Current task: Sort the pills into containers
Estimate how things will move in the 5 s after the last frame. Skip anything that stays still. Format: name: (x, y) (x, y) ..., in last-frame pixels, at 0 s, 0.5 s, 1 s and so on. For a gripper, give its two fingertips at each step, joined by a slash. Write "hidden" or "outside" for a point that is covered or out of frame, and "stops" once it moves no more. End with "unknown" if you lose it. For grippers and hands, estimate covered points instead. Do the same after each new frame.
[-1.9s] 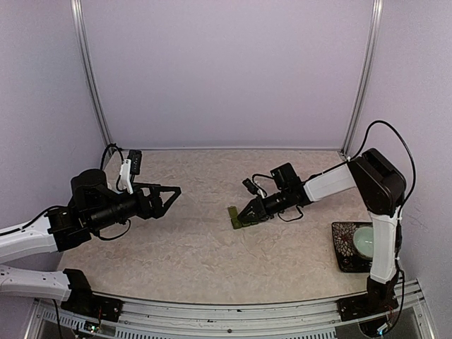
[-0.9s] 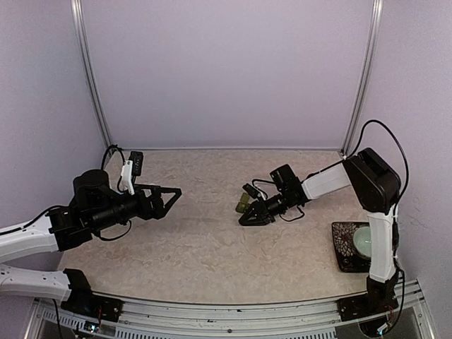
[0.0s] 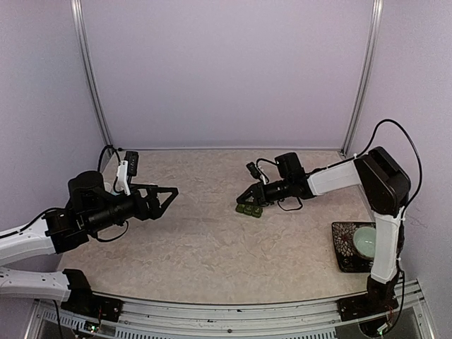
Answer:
green pill organizer: (249, 208) (254, 194) (258, 194) (258, 194) (254, 197) (237, 205) stops
robot's left gripper: (157, 188)/(176, 190) (156, 188)/(174, 191) (157, 189)/(175, 192) (157, 189)/(175, 191) (152, 188)/(172, 190) (153, 190)/(174, 191) (137, 186)/(163, 182) (136, 194)/(157, 192) (141, 195)/(157, 195) (140, 198)/(154, 198) (144, 198)/(151, 198)
robot's right gripper: (239, 201)/(242, 202) (241, 214)/(245, 215) (249, 163)/(256, 163) (263, 179)/(273, 184) (257, 186)/(265, 192) (244, 206)/(252, 211) (251, 192)/(267, 195) (265, 196)/(283, 197) (266, 196)/(283, 197) (265, 198)/(281, 197) (258, 210)/(274, 209)

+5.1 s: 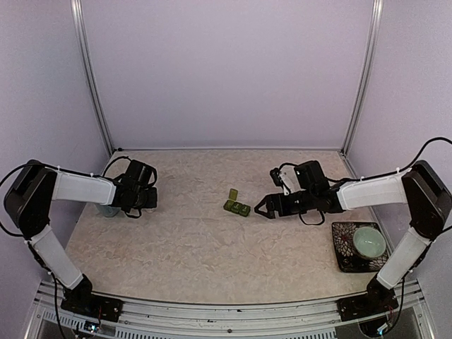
white pill bottle: (147, 206) (155, 202) (160, 196) (161, 199) (170, 202) (198, 209) (228, 223) (234, 228) (236, 227) (235, 223) (233, 219)
white bottle cap: hidden hidden hidden hidden hidden (192, 202) (221, 213) (227, 218) (229, 218) (228, 215) (225, 212)
robot's left gripper: (144, 198)/(151, 198) (151, 195)/(158, 195) (153, 189)/(160, 189) (154, 191)/(161, 191) (161, 193)/(168, 194) (194, 193)/(200, 197) (225, 210)/(227, 218) (233, 218)/(234, 227) (233, 214)/(235, 223) (233, 212)/(235, 222) (226, 204)/(230, 212)
robot's right gripper: (255, 210)/(272, 208) (240, 210)/(259, 200) (242, 220)/(262, 206) (252, 205)/(274, 195) (259, 206)/(281, 195) (254, 208)/(260, 193) (246, 237)/(232, 217) (244, 244)/(227, 230) (243, 242)/(225, 232) (234, 239)/(223, 234) (224, 230)/(218, 222)

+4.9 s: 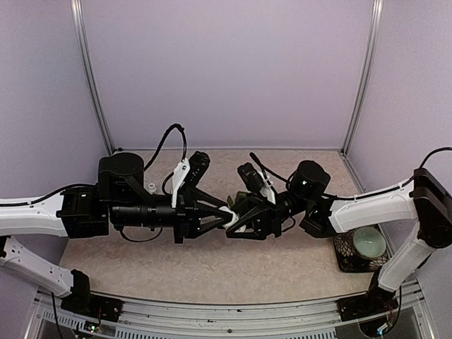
white pill bottle: (234, 220) (229, 217) (225, 215) (229, 206) (234, 196) (227, 212) (223, 217) (225, 215) (226, 214) (227, 211) (231, 207)
white bottle cap: (225, 212) (220, 209) (215, 206) (221, 197) (228, 186) (219, 202) (213, 210) (215, 207) (216, 205) (218, 202) (223, 197)
robot's left gripper: (227, 208)/(231, 216) (217, 193)/(236, 209) (221, 187)/(233, 201) (226, 192)/(233, 204) (220, 193)/(228, 205) (211, 182)/(222, 194) (228, 194)/(235, 206) (227, 193)/(233, 203) (223, 190)/(232, 201) (219, 186)/(228, 198) (218, 190)/(225, 200)
robot's right gripper: (225, 234)/(218, 227) (216, 220)/(216, 213) (214, 223)/(213, 215) (213, 219)/(213, 211) (223, 206)/(224, 200) (222, 215)/(222, 208) (213, 226)/(212, 218) (214, 222)/(213, 214) (215, 221)/(214, 213) (218, 218)/(217, 210) (220, 215)/(219, 207)

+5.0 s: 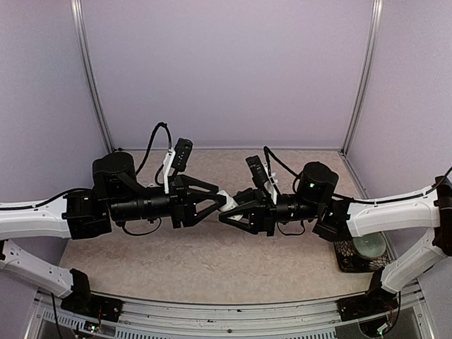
white pill bottle: (231, 207) (232, 208) (232, 208) (232, 208) (246, 203) (257, 201) (264, 201) (266, 197) (260, 199) (256, 200) (253, 203)
white bottle cap: (222, 197) (223, 198) (223, 198) (223, 194) (205, 164) (187, 146) (172, 148) (162, 148) stops
robot's left gripper: (218, 190)/(225, 200) (217, 192)/(224, 202) (219, 194)/(223, 199) (217, 191)/(221, 195) (210, 183)/(215, 186) (176, 176)/(194, 179) (169, 180)/(193, 181) (165, 185)/(188, 185) (162, 189)/(186, 189) (162, 193)/(185, 193) (161, 196)/(183, 196)
robot's right gripper: (220, 216)/(219, 208) (221, 217)/(220, 209) (221, 217)/(220, 209) (221, 217)/(221, 209) (226, 214)/(228, 206) (248, 203)/(250, 194) (253, 205)/(256, 198) (257, 202)/(261, 196) (251, 204)/(255, 198) (247, 203)/(251, 197) (248, 209)/(252, 204)

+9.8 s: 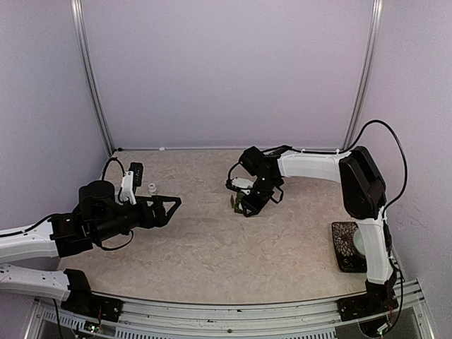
white pill bottle: (249, 203) (249, 203) (249, 202) (253, 206) (253, 208) (249, 210) (244, 211) (241, 212) (238, 213) (234, 211) (211, 201)
robot's left gripper: (158, 200)/(179, 200) (159, 200)/(179, 200) (159, 201)/(180, 201) (160, 201)/(180, 201) (166, 202)/(186, 203) (196, 189)/(215, 192) (219, 197)/(235, 203) (226, 200)/(235, 204) (227, 203)/(231, 206) (228, 204)/(232, 207) (204, 191)/(209, 193)
robot's right gripper: (246, 215)/(251, 210) (245, 215)/(250, 209) (245, 211)/(250, 206) (245, 212)/(250, 205) (243, 207)/(247, 200) (228, 213)/(232, 203) (227, 216)/(232, 206) (225, 216)/(230, 205) (222, 219)/(227, 208) (216, 221)/(225, 199) (216, 228)/(229, 198)

